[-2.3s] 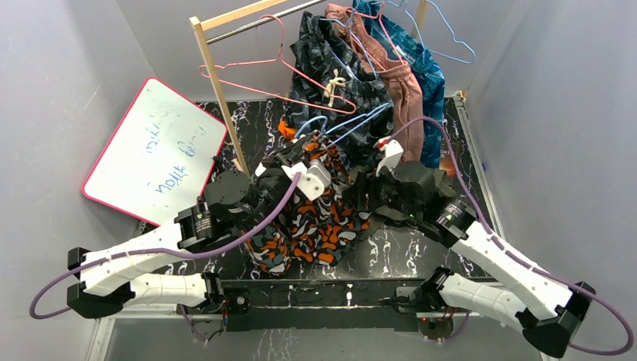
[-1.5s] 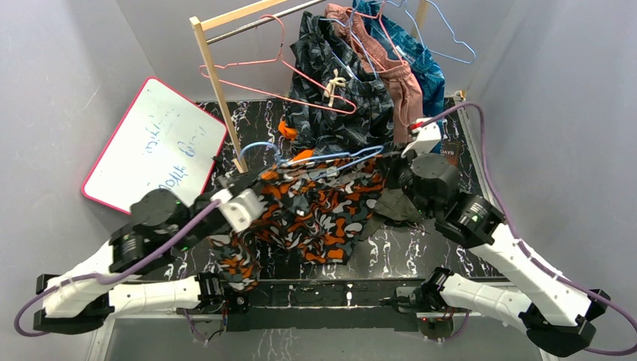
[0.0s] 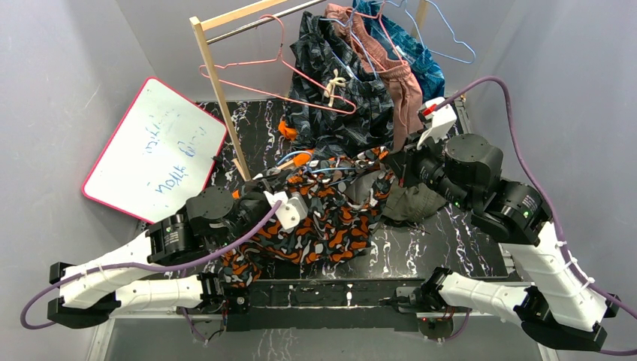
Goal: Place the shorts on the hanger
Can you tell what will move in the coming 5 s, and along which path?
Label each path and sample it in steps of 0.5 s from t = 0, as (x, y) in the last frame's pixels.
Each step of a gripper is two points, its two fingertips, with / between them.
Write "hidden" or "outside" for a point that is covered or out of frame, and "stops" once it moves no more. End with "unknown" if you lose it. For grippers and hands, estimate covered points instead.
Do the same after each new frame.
orange camouflage shorts: (309, 212) (312, 216) (319, 217) (331, 220) (337, 220) stops
light blue wire hanger: (315, 178) (318, 181) (324, 182) (329, 183) (328, 183) (324, 182) (320, 182) (320, 183) (317, 183) (317, 183) (324, 183)
robot's left gripper: (292, 171)/(292, 171) (309, 173)/(309, 173) (318, 178)/(318, 178) (320, 180)/(320, 180) (319, 181)/(319, 181) (308, 177)/(308, 177) (308, 179)/(308, 179) (305, 181)/(305, 181) (300, 180)/(300, 180) (300, 181)/(300, 181) (309, 179)/(309, 179)
robot's right gripper: (384, 155)/(384, 155) (364, 160)/(364, 160) (352, 148)/(352, 148) (345, 170)/(348, 168) (345, 174)/(354, 164) (360, 171)/(374, 151) (367, 167)/(382, 143) (362, 154)/(379, 131) (381, 156)/(403, 140) (387, 154)/(394, 150) (372, 154)/(372, 154)

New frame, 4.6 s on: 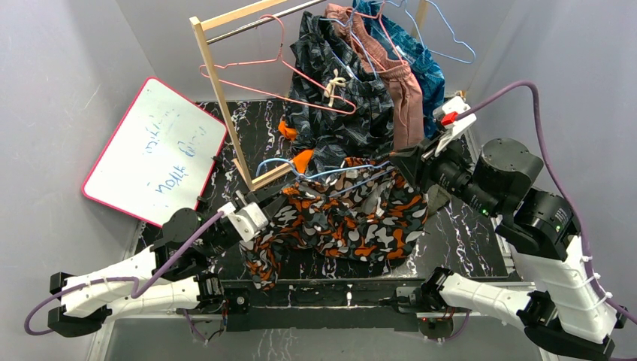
orange camouflage shorts: (340, 216) (342, 218) (343, 216) (341, 210) (335, 204) (342, 208) (348, 227) (348, 229) (348, 235) stops
light blue wire hanger: (317, 183) (326, 182) (330, 181) (327, 179) (318, 178) (320, 184) (328, 201) (327, 203) (325, 205) (327, 201) (340, 199)
robot's left gripper: (300, 181)/(300, 181) (308, 180)/(308, 180) (329, 172)/(329, 172) (318, 178)/(318, 178) (309, 176)/(309, 176) (310, 184)/(310, 184) (315, 197)/(315, 197) (318, 199)/(318, 199) (316, 199)/(316, 199) (291, 198)/(295, 206) (274, 192)/(286, 216)
robot's right gripper: (387, 154)/(394, 150) (373, 154)/(373, 154) (332, 150)/(332, 150) (335, 169)/(338, 164) (338, 169)/(348, 154) (360, 161)/(372, 137) (322, 175)/(330, 149) (310, 192)/(312, 165) (303, 186)/(303, 186) (319, 176)/(319, 176) (324, 172)/(324, 172)

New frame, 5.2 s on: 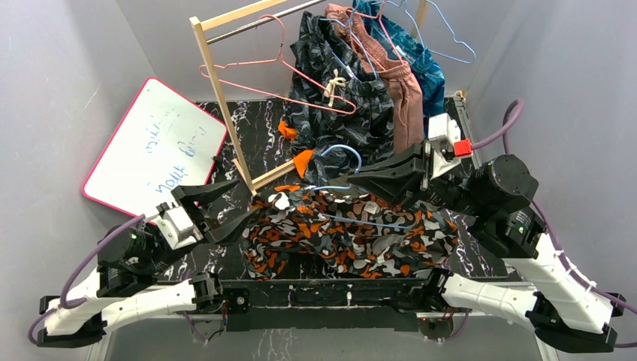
orange camouflage shorts: (348, 233) (350, 232) (348, 230) (345, 228) (344, 226) (346, 216) (350, 174) (362, 176) (364, 182) (364, 186) (364, 189)
light blue wire hanger: (350, 199) (349, 195) (349, 194) (351, 193) (351, 189) (359, 176) (395, 134) (382, 130) (375, 132) (370, 136) (367, 139)
robot's left gripper: (243, 181)/(260, 204) (291, 193)/(303, 221) (300, 185)/(302, 187) (275, 172)/(275, 172) (263, 164)/(289, 192) (219, 158)/(252, 192) (241, 153)/(270, 193) (317, 165)/(339, 183) (330, 174)/(353, 167) (343, 176)/(352, 172) (347, 179)/(355, 176)
robot's right gripper: (346, 172)/(346, 172) (349, 167)/(349, 167) (351, 167)/(351, 167) (359, 166)/(359, 166) (355, 164)/(355, 164) (366, 149)/(366, 149) (411, 92)/(411, 92) (392, 93)/(392, 93) (387, 97)/(387, 97) (383, 102)/(383, 102) (380, 105)/(380, 105)

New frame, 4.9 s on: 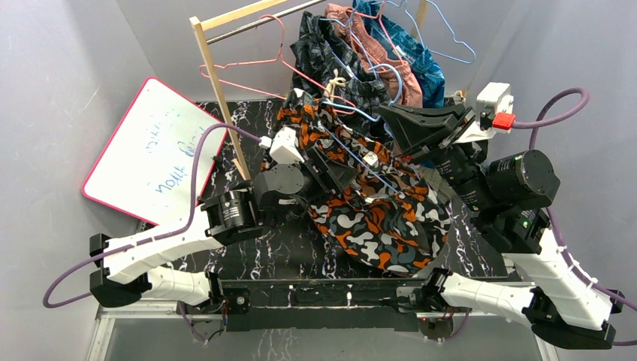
orange camouflage shorts: (364, 188) (362, 189) (365, 190) (368, 191) (367, 191) (366, 183) (374, 198) (382, 214) (389, 230) (390, 231) (381, 228)
light blue wire hanger: (368, 139) (364, 141) (363, 142) (361, 144) (362, 144) (386, 137) (380, 152) (374, 168) (368, 184) (371, 185) (374, 178)
robot's left gripper: (340, 177)/(355, 171) (352, 177)/(352, 177) (337, 159)/(337, 159) (344, 164)/(352, 161) (318, 174)/(340, 169) (228, 173)/(246, 173) (196, 169)/(224, 169) (266, 138)/(294, 179) (344, 144)/(358, 189) (364, 162)/(366, 169) (362, 161)/(362, 161)
robot's right gripper: (382, 103)/(382, 103) (378, 106)/(378, 106) (377, 107)/(377, 107) (372, 109)/(372, 109) (376, 108)/(376, 108) (410, 96)/(410, 96) (399, 106)/(399, 106) (370, 126)/(370, 126) (371, 150)/(371, 150) (367, 157)/(367, 157) (368, 162)/(373, 150)

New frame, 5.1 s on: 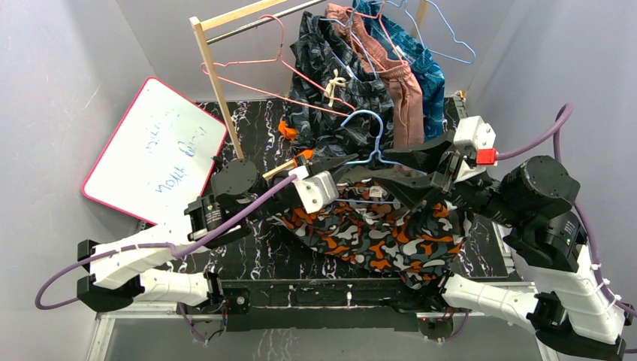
orange camouflage shorts: (379, 227) (377, 227) (373, 224) (368, 213) (373, 189) (386, 173) (356, 194) (324, 186) (305, 177) (295, 169) (291, 169)
light blue wire hanger: (374, 177) (365, 180) (355, 177) (352, 160) (373, 129) (398, 114) (332, 130) (292, 112) (278, 94) (277, 83) (268, 85)
robot's left gripper: (359, 157)/(359, 157) (354, 161)/(354, 161) (343, 160)/(343, 160) (300, 135)/(326, 179) (176, 130)/(218, 168) (203, 141)/(241, 174) (203, 142)/(242, 173) (181, 151)/(219, 177) (188, 156)/(224, 181) (194, 162)/(229, 186) (194, 164)/(228, 188)
robot's right gripper: (369, 173)/(380, 150) (359, 166)/(372, 143) (351, 167)/(351, 167) (358, 143)/(358, 143) (390, 101)/(390, 101) (393, 105)/(393, 105) (325, 116)/(325, 116) (287, 99)/(287, 99) (281, 76)/(281, 76) (282, 71)/(282, 71) (269, 76)/(269, 76)

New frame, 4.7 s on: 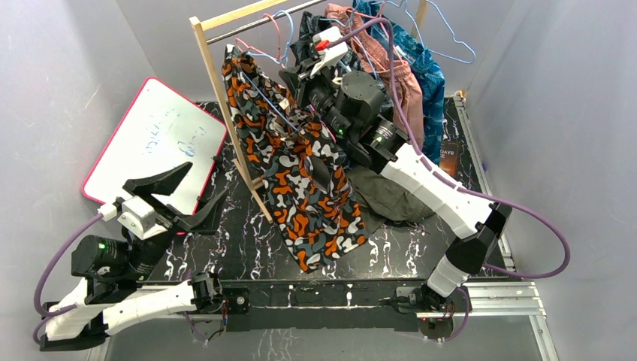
orange camouflage shorts: (293, 166) (291, 170) (289, 168) (283, 164) (282, 163) (279, 158) (278, 156) (277, 156) (279, 157) stops
light blue wire hanger: (276, 80) (263, 88) (264, 87) (262, 81) (260, 82) (259, 76) (256, 75) (253, 78) (254, 79) (258, 79) (261, 79)
robot's left gripper: (194, 162)/(229, 186) (194, 164)/(228, 188) (193, 168)/(226, 191) (202, 172)/(234, 194) (201, 175)/(232, 197) (203, 177)/(233, 198) (204, 178)/(234, 199) (205, 178)/(234, 199) (207, 178)/(236, 199) stops
robot's right gripper: (282, 71)/(282, 71) (268, 76)/(268, 76) (268, 79)/(268, 79) (271, 72)/(271, 72) (266, 74)/(266, 74) (265, 64)/(265, 64) (263, 67)/(263, 67) (260, 69)/(260, 69) (261, 69)/(261, 69) (257, 69)/(259, 68) (264, 69)/(277, 63)

